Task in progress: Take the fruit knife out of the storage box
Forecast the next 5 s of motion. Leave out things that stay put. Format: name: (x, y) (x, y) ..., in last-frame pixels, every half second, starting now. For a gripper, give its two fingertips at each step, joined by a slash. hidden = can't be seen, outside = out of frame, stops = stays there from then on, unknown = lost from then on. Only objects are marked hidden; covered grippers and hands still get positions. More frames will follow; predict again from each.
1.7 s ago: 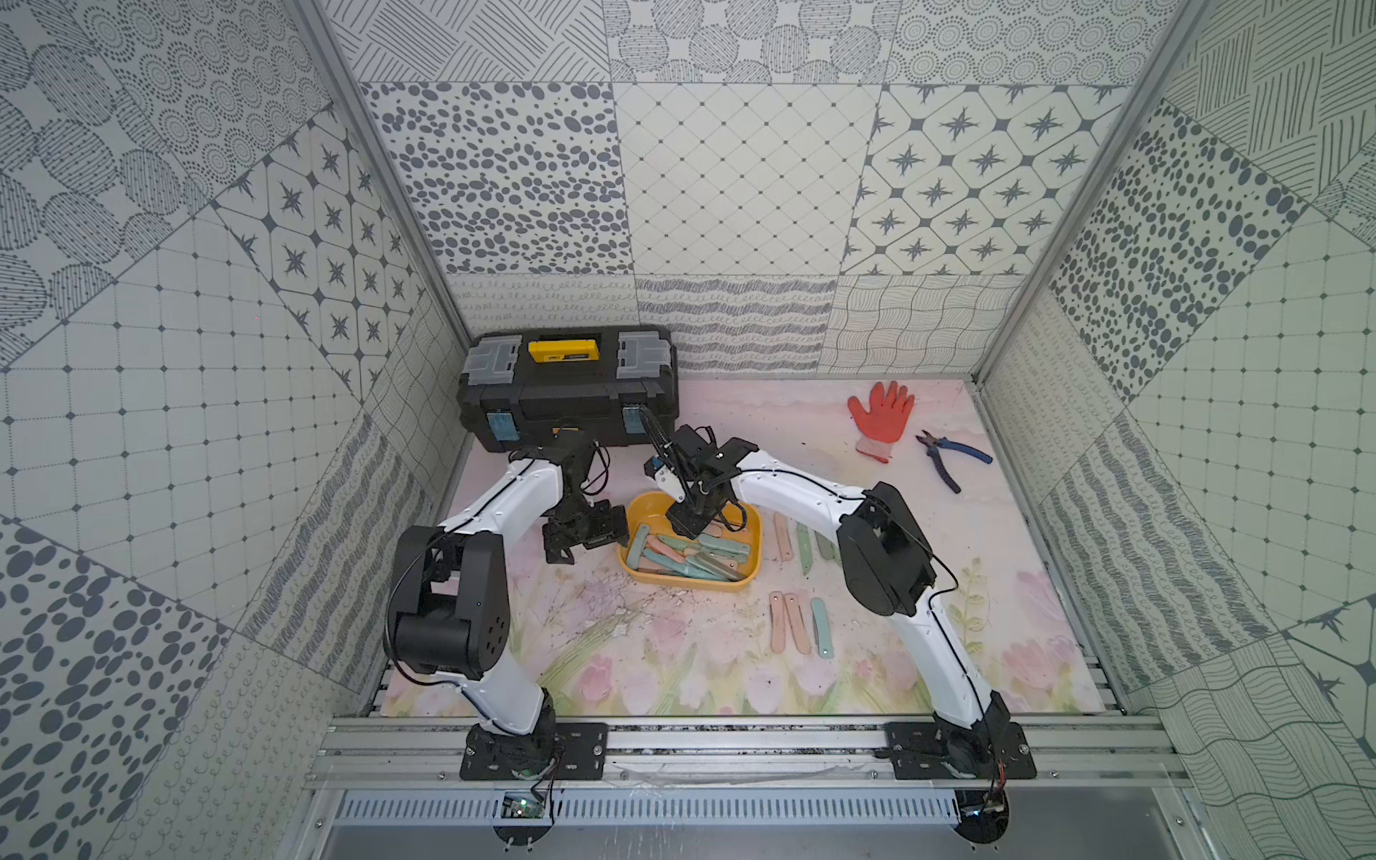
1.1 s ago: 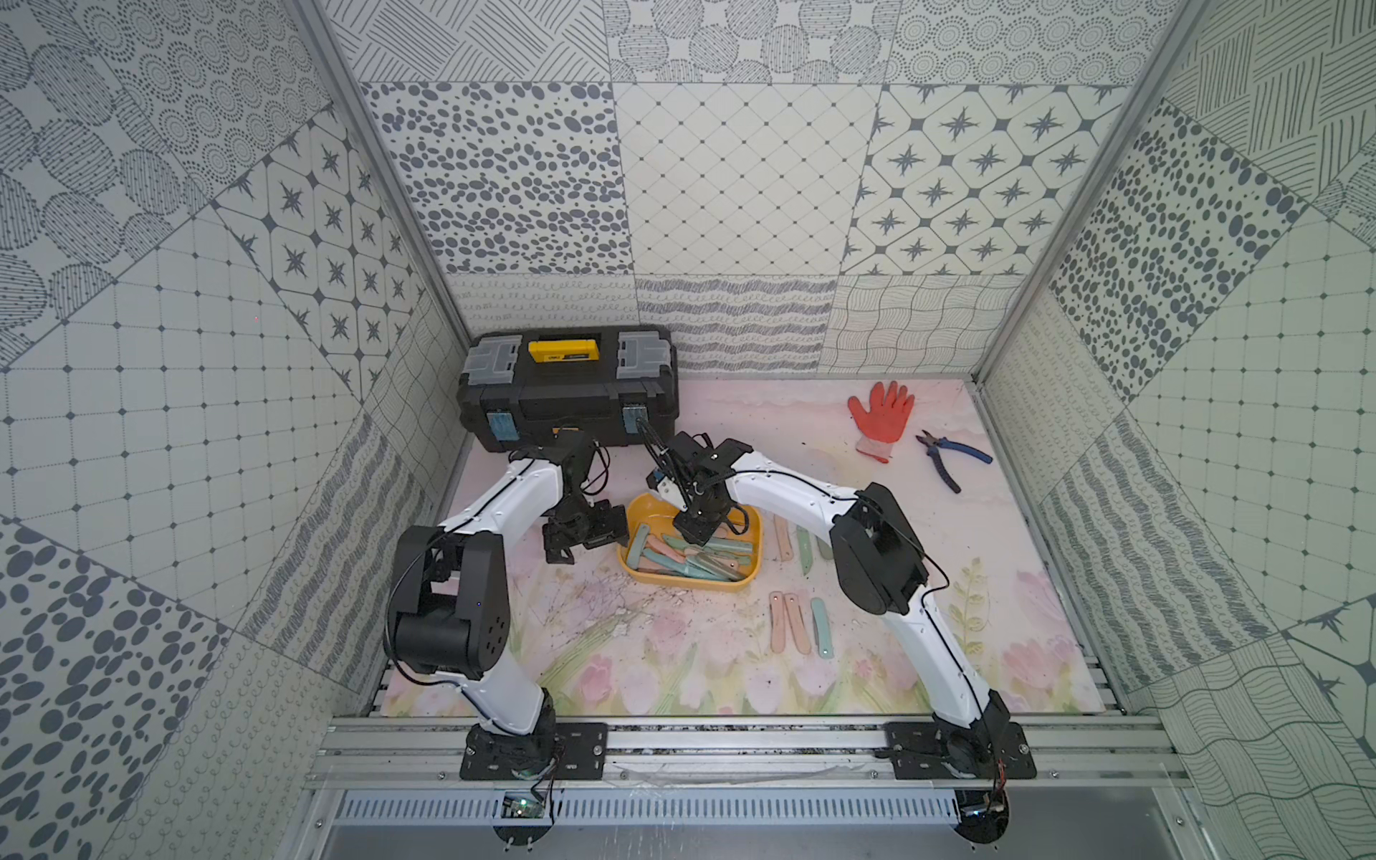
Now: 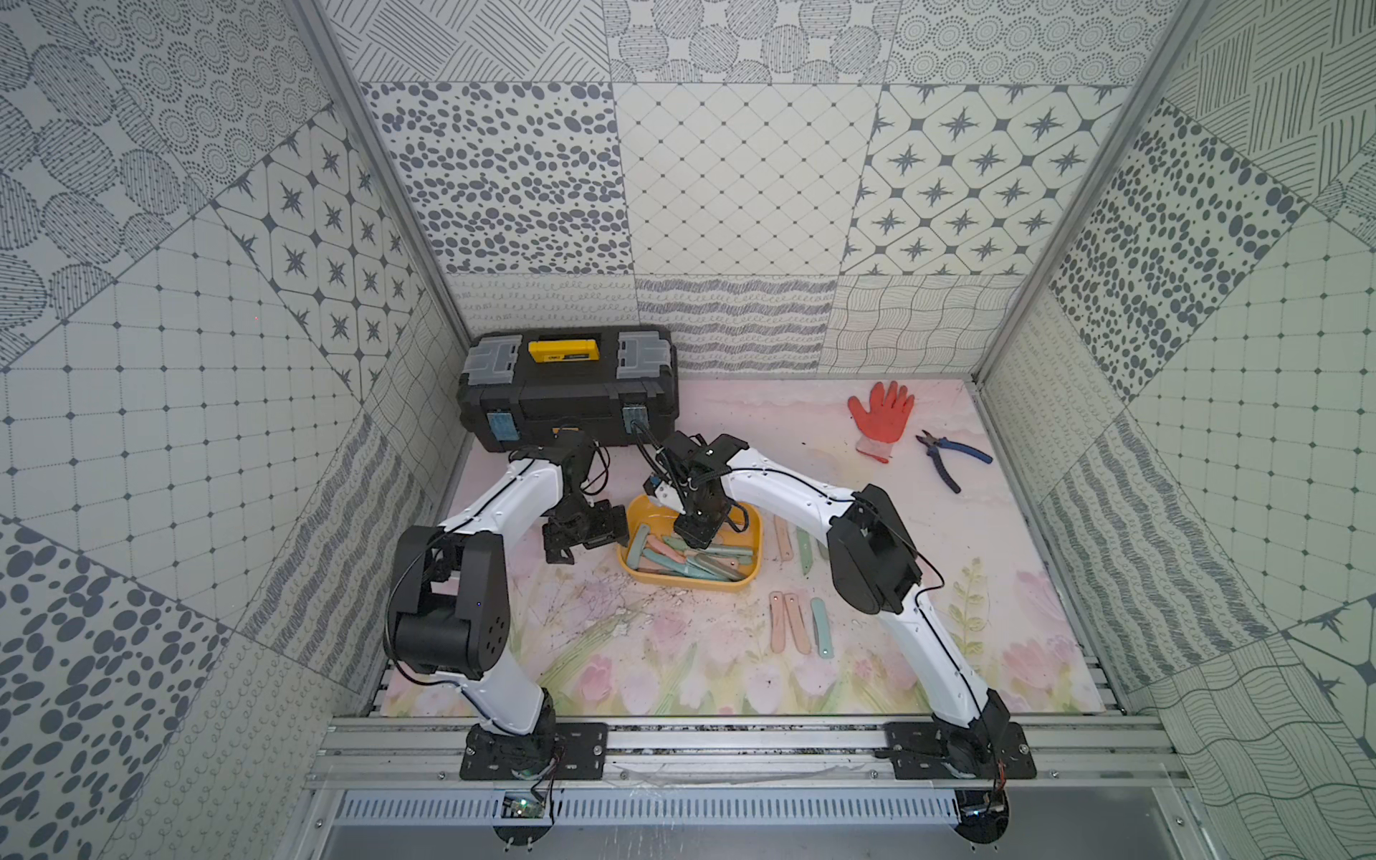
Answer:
right gripper: (690, 546)/(699, 535) (685, 546)/(692, 535) (682, 538)/(689, 527) (682, 532)/(688, 521) (680, 538)/(687, 526) (678, 543)/(685, 530) (677, 538)/(684, 527) (676, 537)/(682, 528) (675, 537)/(680, 529) stops

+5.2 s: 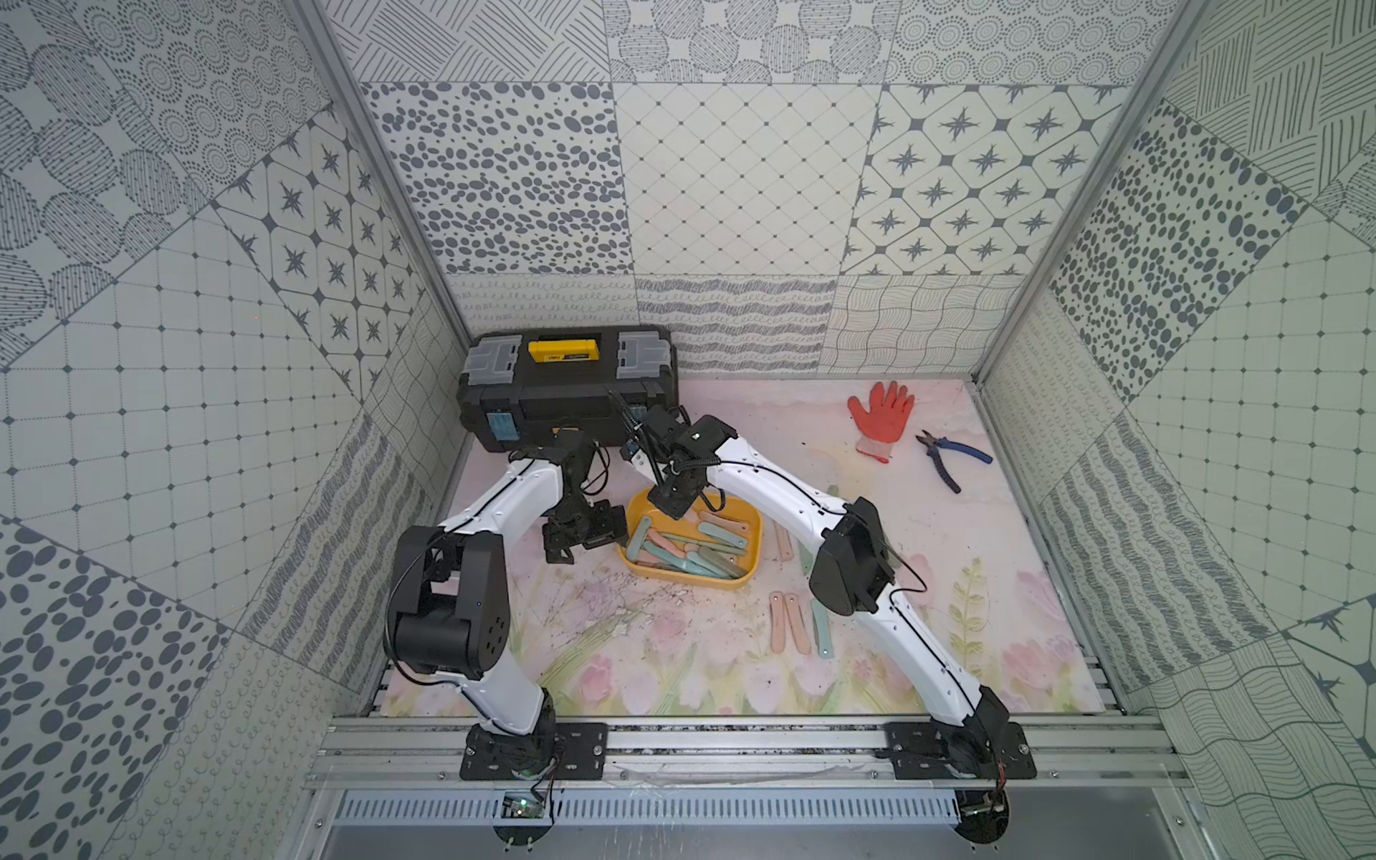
pink fruit knife: (675, 522) hidden hidden hidden (840, 632) stops
right gripper: (671, 520)/(675, 512) (694, 507)/(701, 501) (791, 563)/(800, 561) (815, 604)/(825, 602) (834, 637)/(845, 635) (832, 638)/(845, 636) (809, 590)/(821, 585) (755, 552)/(767, 543) (718, 538)/(728, 527) stops

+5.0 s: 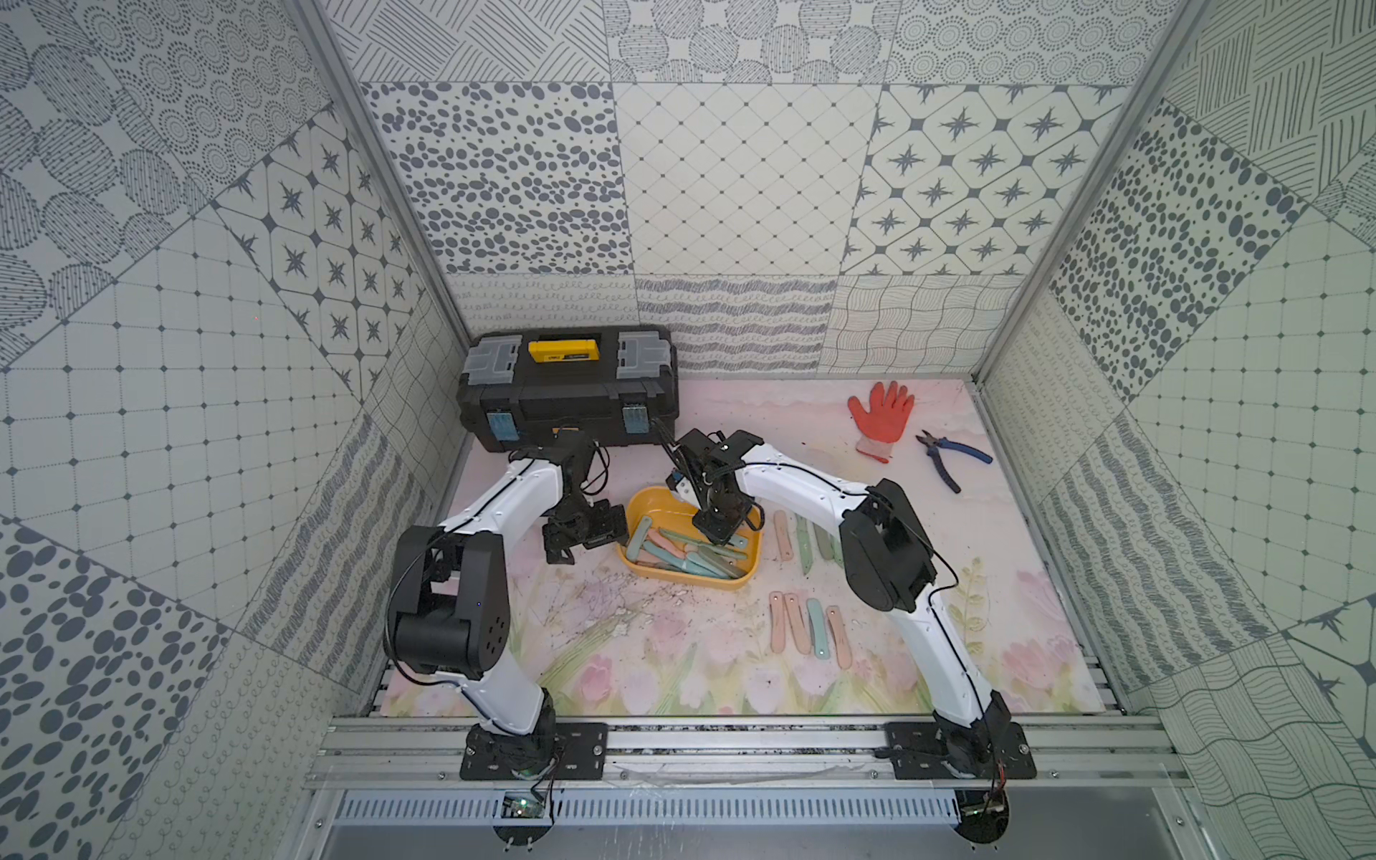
teal fruit knife: (722, 537) (721, 539) (711, 536) (697, 531) (695, 531) (694, 531) (694, 531) (694, 531) (696, 518) hidden hidden
right gripper: (712, 542)/(720, 531) (708, 540)/(715, 531) (698, 536)/(705, 527) (685, 531)/(693, 521) (684, 534)/(692, 523) (685, 536)/(693, 526) (687, 537)/(694, 528) (688, 537)/(694, 529) (688, 523)/(694, 515) (713, 521)/(720, 514) (770, 563)/(778, 558)

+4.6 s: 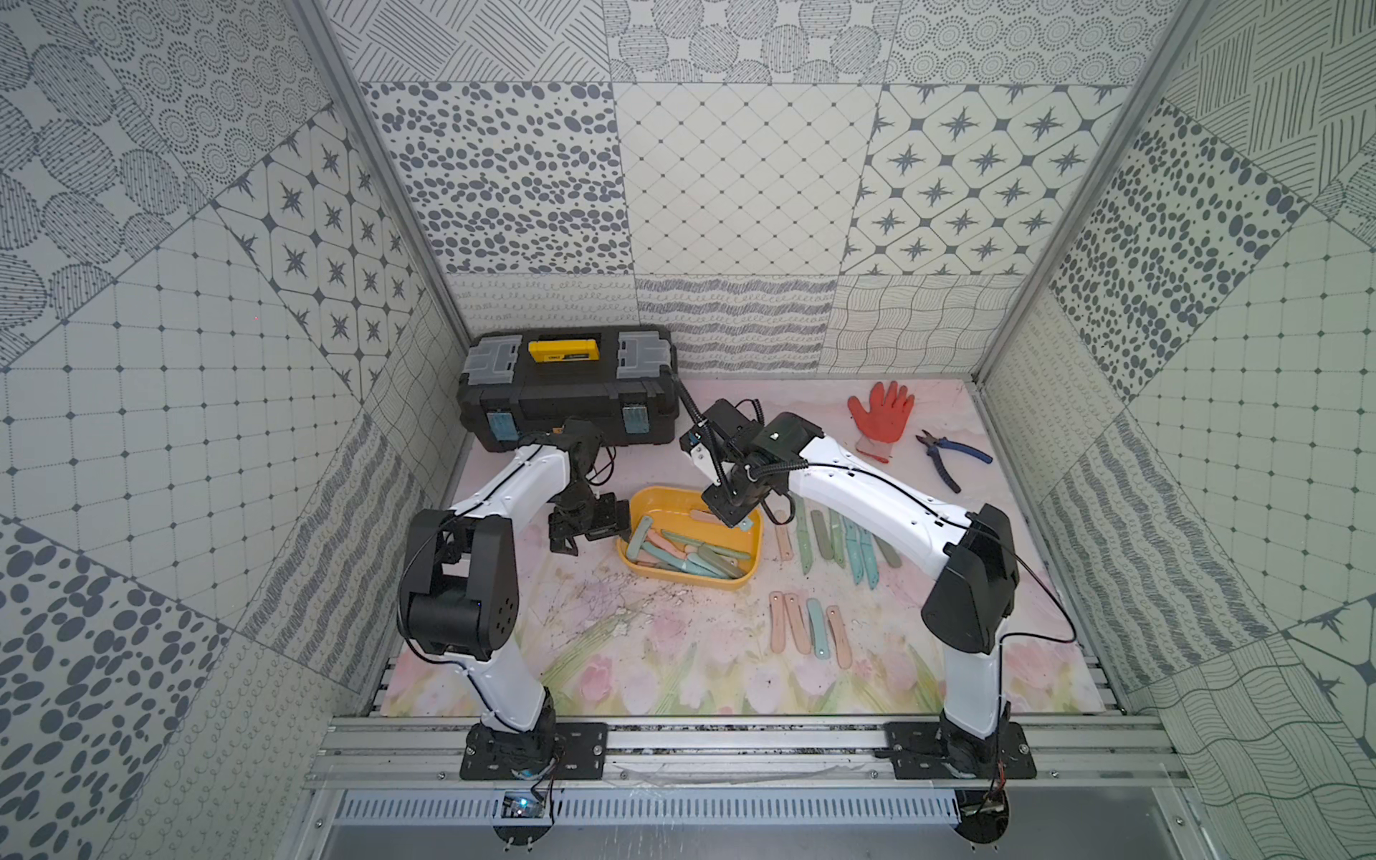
right gripper: (722, 522)/(729, 516) (787, 577)/(796, 573) (851, 632)/(862, 630) (855, 639)/(866, 637) (855, 637)/(866, 635) (844, 614)/(859, 611) (787, 534)/(799, 528) (718, 526)/(728, 516) (697, 533)/(705, 520) stops

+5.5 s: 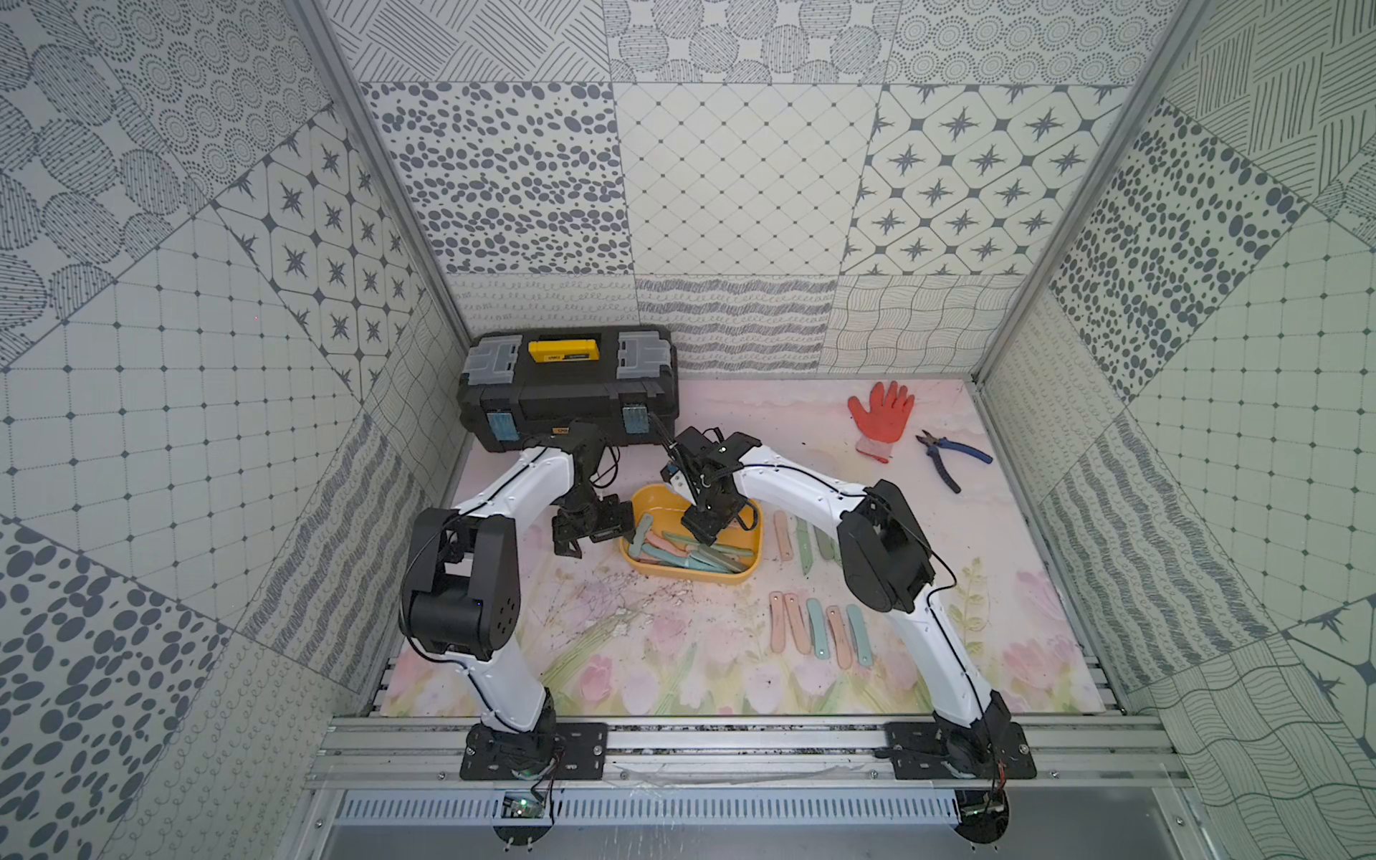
pink fruit knife: hidden hidden hidden hidden hidden hidden (707, 514) hidden hidden hidden (749, 647)
right gripper: (701, 542)/(709, 529) (701, 538)/(710, 528) (701, 539)/(710, 528) (703, 539)/(712, 528) (702, 541)/(709, 530) (703, 537)/(709, 529) (702, 527)/(708, 519) (716, 527)/(724, 519) (730, 562)/(740, 556) (737, 613)/(747, 609) (742, 652)/(753, 650)

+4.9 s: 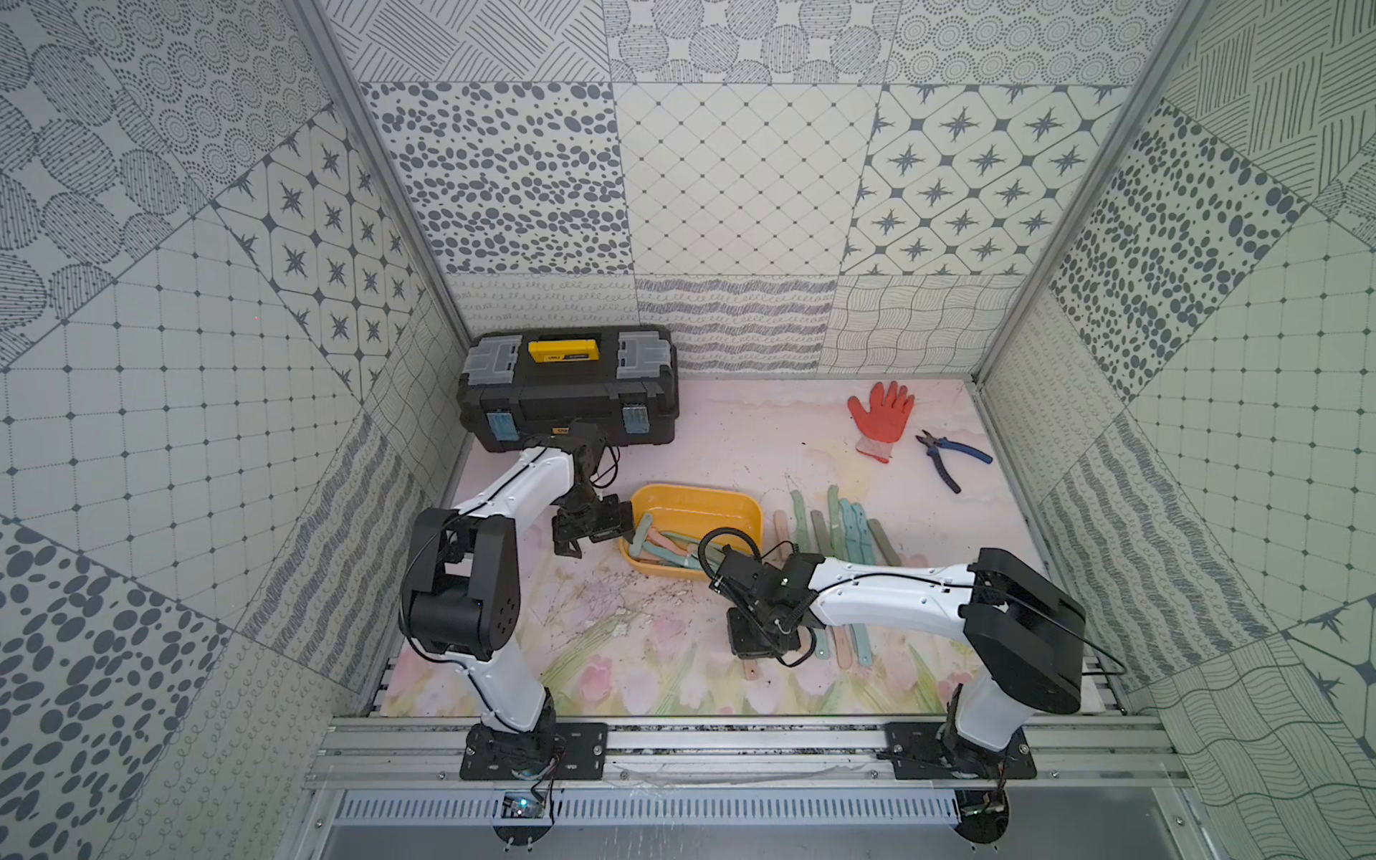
right gripper: (742, 654)/(753, 651) (745, 646)/(756, 644) (746, 642)/(759, 640) (741, 625)/(755, 621) (728, 584)/(741, 577) (716, 544)/(727, 533) (701, 539)/(711, 526) (691, 539)/(700, 526) stops

